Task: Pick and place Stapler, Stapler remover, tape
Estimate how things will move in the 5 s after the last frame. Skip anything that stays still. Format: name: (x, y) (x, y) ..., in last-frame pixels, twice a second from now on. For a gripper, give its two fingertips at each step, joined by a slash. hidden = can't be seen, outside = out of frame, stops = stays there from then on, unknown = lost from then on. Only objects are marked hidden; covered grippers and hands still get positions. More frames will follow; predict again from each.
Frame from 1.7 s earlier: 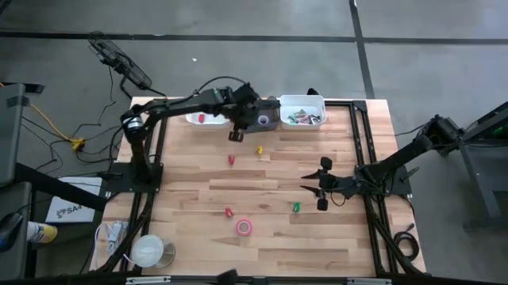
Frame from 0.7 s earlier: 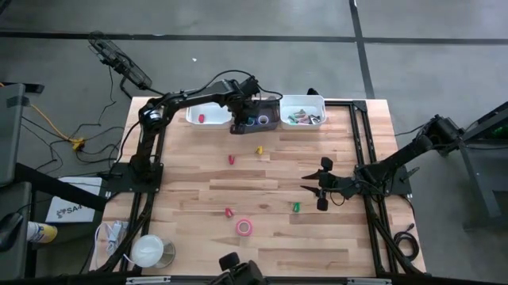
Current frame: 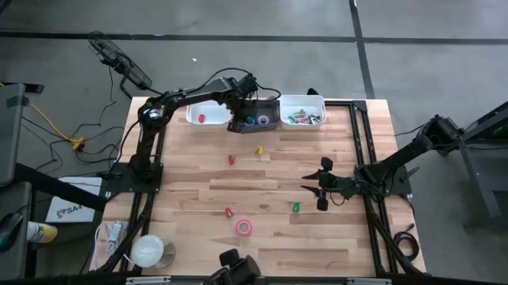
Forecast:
robot's left gripper: (247, 119)/(247, 120) (247, 121)/(247, 122) (249, 123)/(248, 124) (248, 120)/(248, 124) (251, 115)/(251, 119) (244, 115)/(243, 119) (241, 117)/(239, 121) (243, 152)/(240, 157) (231, 184)/(227, 188) (232, 218)/(228, 222) (239, 231)/(234, 233)

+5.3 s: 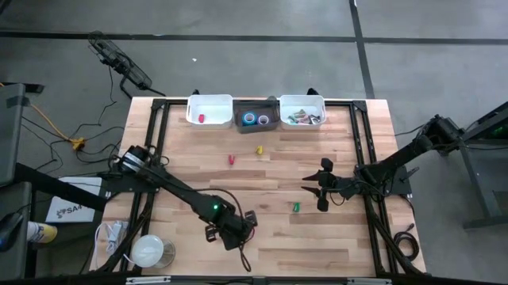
pink tape roll: (244, 227) hidden hidden hidden hidden hidden hidden (270, 104) (271, 101) (264, 101) (257, 102)
robot's left gripper: (243, 231)/(238, 233) (244, 227)/(239, 229) (243, 228)/(239, 230) (244, 226)/(239, 228) (240, 226)/(238, 226) (250, 188)/(249, 189) (259, 138)/(258, 139) (273, 108)/(273, 109) (275, 103)/(276, 104) (267, 100)/(268, 101) (259, 101)/(261, 102)

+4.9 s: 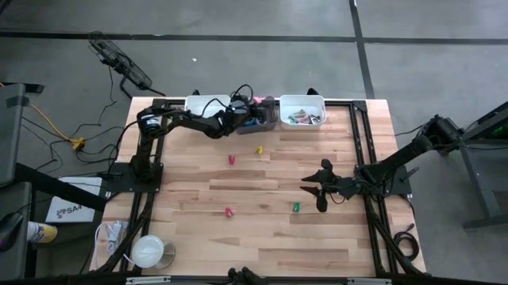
pink tape roll: (257, 102) (256, 103) (257, 102) (261, 104) (266, 107) stops
robot's left gripper: (259, 102)/(260, 102) (259, 102)/(264, 103) (260, 100)/(266, 101) (264, 102)/(271, 105) (264, 104)/(270, 111) (248, 99)/(252, 109) (236, 108)/(233, 119) (219, 119)/(218, 130) (215, 140)/(211, 151) (219, 166)/(210, 172) (233, 197)/(222, 200)

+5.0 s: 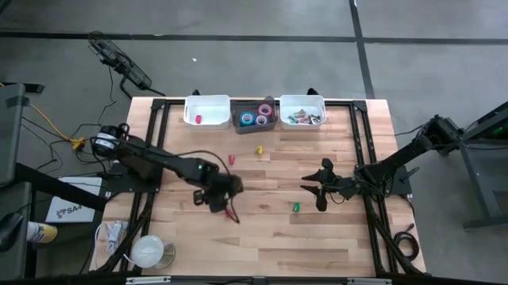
robot's left gripper: (233, 197)/(222, 200) (237, 212)/(226, 214) (238, 211)/(227, 214) (236, 212)/(226, 216) (233, 214)/(228, 216) (231, 214)/(228, 215) (234, 205)/(231, 206) (232, 173)/(230, 175) (229, 147)/(227, 150) (221, 114)/(221, 117) (210, 106)/(211, 108)

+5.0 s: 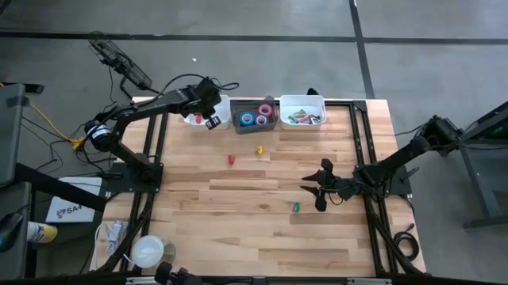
robot's left gripper: (210, 106)/(211, 108) (215, 108)/(217, 110) (216, 109)/(218, 112) (215, 107)/(220, 114) (219, 107)/(222, 116) (228, 125)/(229, 135) (231, 153)/(229, 164) (224, 169)/(222, 180) (222, 173)/(221, 184) stops
robot's right gripper: (300, 186)/(301, 180) (300, 186)/(301, 180) (300, 186)/(301, 180) (300, 186)/(301, 180) (301, 203)/(300, 196) (294, 192)/(295, 186) (301, 204)/(300, 198) (305, 209)/(302, 203) (303, 207)/(298, 202) (302, 203)/(294, 195) (302, 206)/(294, 200)

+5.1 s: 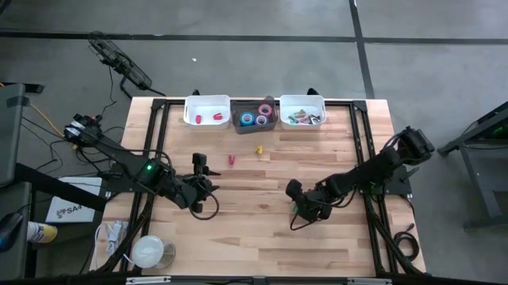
green staple remover: (296, 207) (296, 207) (295, 207) (279, 203) (260, 185) (255, 182) (257, 187) (257, 186) (256, 184) stops
robot's left gripper: (221, 173)/(220, 184) (220, 173)/(219, 184) (220, 173)/(219, 184) (220, 173)/(219, 184) (229, 171)/(229, 182) (245, 175)/(245, 186) (256, 173)/(257, 185) stops
robot's right gripper: (301, 206)/(293, 200) (299, 209)/(292, 204) (297, 209)/(294, 206) (285, 205)/(284, 204) (258, 188)/(259, 186) (255, 184)/(255, 181) (255, 186)/(255, 183) (255, 182)/(255, 180) stops

